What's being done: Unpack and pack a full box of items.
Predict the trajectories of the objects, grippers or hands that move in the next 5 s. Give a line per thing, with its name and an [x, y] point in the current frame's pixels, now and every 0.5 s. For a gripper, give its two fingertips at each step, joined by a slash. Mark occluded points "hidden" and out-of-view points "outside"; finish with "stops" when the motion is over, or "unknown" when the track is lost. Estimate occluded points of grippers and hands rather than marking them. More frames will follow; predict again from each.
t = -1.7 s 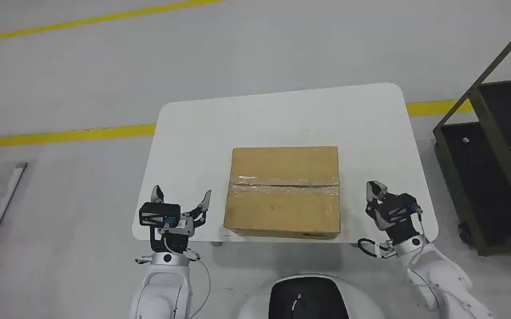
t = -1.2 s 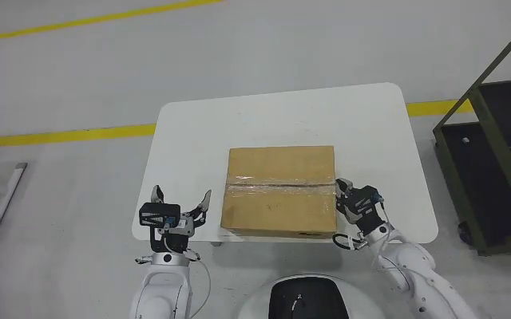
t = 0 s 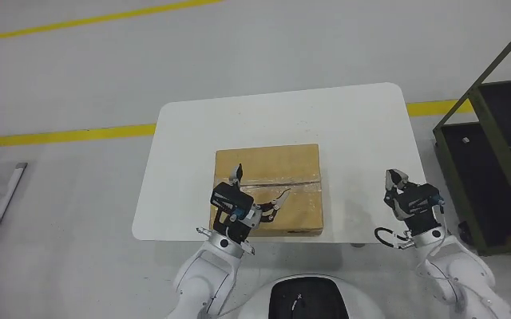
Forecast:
clear tape strip: [267, 187] [267, 187] [267, 187] [267, 187] [267, 187] [267, 187] [267, 187] [267, 187] [265, 187] [256, 188] [227, 188]
robot's left gripper: [236, 164]/[292, 192] [237, 164]/[293, 192] [289, 166]/[337, 204] [294, 168]/[339, 207] [295, 170]/[335, 207] [284, 168]/[329, 199] [288, 167]/[330, 195] [296, 170]/[320, 185] [303, 175]/[306, 177] [293, 166]/[294, 166] [221, 150]/[221, 150]
robot's right gripper: [387, 169]/[387, 169] [401, 176]/[401, 176] [407, 177]/[407, 177] [410, 180]/[410, 180] [409, 181]/[409, 181] [411, 182]/[411, 182] [411, 183]/[411, 182] [411, 181]/[411, 181] [408, 180]/[408, 180] [402, 177]/[403, 177] [395, 177]/[395, 177]

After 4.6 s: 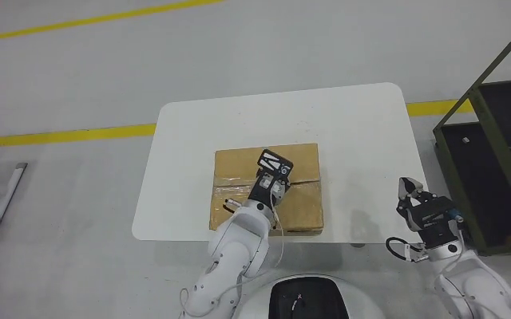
clear tape strip: [252, 188] [221, 187] [188, 185] [165, 184] [166, 184] [176, 188] [183, 190] [188, 191] [193, 191] stops
robot's left gripper: [282, 160]/[283, 160] [208, 150]/[209, 150] [161, 160]/[161, 160] [130, 165]/[131, 165] [103, 170]/[127, 174] [92, 164]/[151, 171] [219, 155]/[264, 183] [262, 157]/[291, 198] [251, 152]/[270, 193] [240, 136]/[264, 173] [254, 133]/[272, 165]

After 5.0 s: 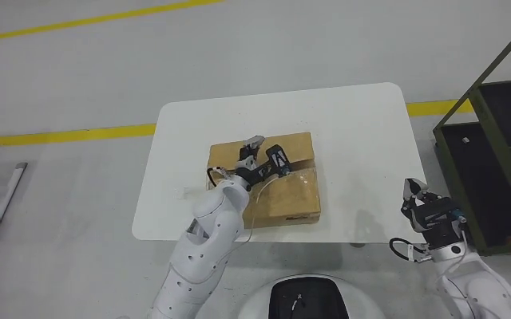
brown cardboard box: [263, 181] [270, 189] [274, 192] [276, 189] stops
robot's left gripper: [254, 133]/[272, 165] [276, 156]/[276, 157] [280, 137]/[291, 162] [279, 104]/[292, 147] [272, 98]/[297, 141] [241, 132]/[285, 168] [189, 149]/[240, 174] stops
robot's right gripper: [405, 178]/[406, 178] [403, 178]/[403, 178] [402, 179]/[402, 179] [411, 181]/[412, 181] [418, 174]/[419, 174] [391, 177]/[391, 177] [372, 191]/[373, 190] [331, 211]/[332, 211] [336, 202]/[336, 202] [329, 206]/[337, 196] [326, 208]/[333, 197]

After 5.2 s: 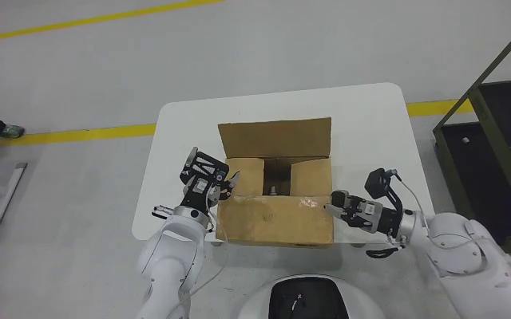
brown cardboard box: [276, 187] [276, 187] [276, 183] [277, 171] [277, 170] [281, 173] [283, 179] [284, 181] [282, 182] [278, 187] [273, 192]
small white spray bottle: [272, 207] [272, 207] [274, 204] [280, 196] [281, 194] [287, 193] [287, 193] [287, 193] [286, 194] [283, 196] [278, 199]
robot's left gripper: [189, 149]/[241, 174] [189, 149]/[241, 174] [187, 146]/[240, 171] [193, 135]/[243, 165] [227, 149]/[262, 193] [247, 161]/[278, 214] [259, 180]/[284, 239] [242, 169]/[275, 221] [240, 165]/[276, 214] [226, 162]/[263, 204] [239, 174]/[267, 215]
robot's right gripper: [323, 209]/[330, 198] [317, 213]/[321, 204] [324, 197]/[324, 197] [328, 181]/[328, 180] [330, 183]/[340, 167] [374, 164]/[401, 141] [338, 190]/[339, 189] [333, 218]/[334, 217] [353, 192]/[353, 192] [325, 217]/[325, 217] [344, 196]/[344, 196]

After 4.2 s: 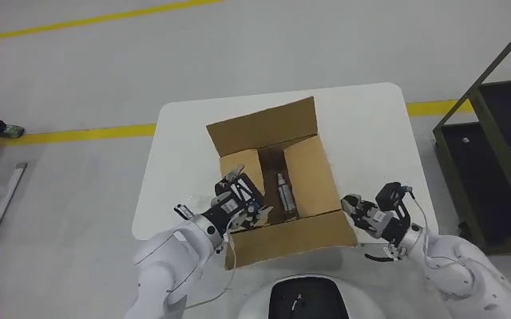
brown cardboard box: [281, 183] [276, 188] [271, 194] [270, 196] [273, 190] [277, 185] stops
small white spray bottle: [286, 195] [281, 197] [276, 200] [275, 200] [279, 197] [283, 193] [277, 192] [285, 193] [286, 194] [286, 194] [282, 194]
robot's left gripper: [236, 162]/[272, 210] [229, 166]/[264, 207] [237, 174]/[263, 213] [235, 175]/[242, 183] [231, 162]/[232, 162] [209, 152]/[241, 162] [178, 138]/[226, 162] [142, 145]/[189, 167] [136, 144]/[185, 164] [201, 135]/[253, 166] [226, 148]/[263, 186]
robot's right gripper: [340, 200]/[340, 200] [334, 207]/[334, 207] [344, 196]/[345, 196] [342, 192]/[342, 191] [353, 181]/[353, 181] [352, 174]/[352, 174] [314, 191]/[314, 191] [318, 191]/[319, 190] [329, 174]/[329, 173] [327, 181]/[327, 181] [331, 183]/[332, 183]

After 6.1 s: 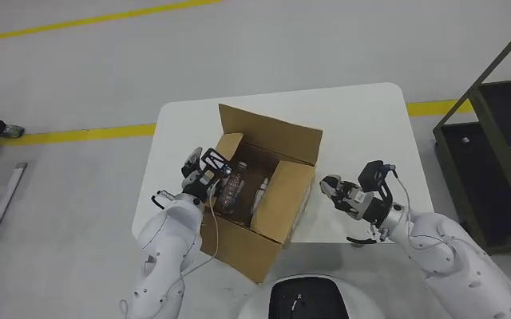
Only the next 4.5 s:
brown cardboard box: [259, 191] [264, 193] [270, 190] [276, 185] [283, 179] [291, 169] stops
small white spray bottle: [259, 198] [259, 198] [265, 196] [275, 193] [286, 191] [291, 185] [304, 180] stops
clear water bottle: [232, 188] [233, 188] [239, 188] [249, 187] [258, 187] [269, 185] [286, 181] stops
robot's left gripper: [192, 148]/[229, 177] [219, 165]/[220, 166] [221, 162]/[222, 162] [218, 152]/[218, 152] [219, 153]/[219, 153] [220, 164]/[220, 163] [218, 167]/[219, 166] [194, 181]/[221, 160] [176, 177]/[221, 164] [174, 181]/[220, 176]
robot's right gripper: [319, 182]/[319, 182] [321, 181]/[321, 181] [348, 164]/[349, 163] [361, 160]/[361, 160] [353, 171]/[353, 170] [349, 168]/[349, 168] [350, 164]/[350, 164] [356, 156]/[356, 155] [362, 155]/[362, 154] [360, 159]/[360, 159]

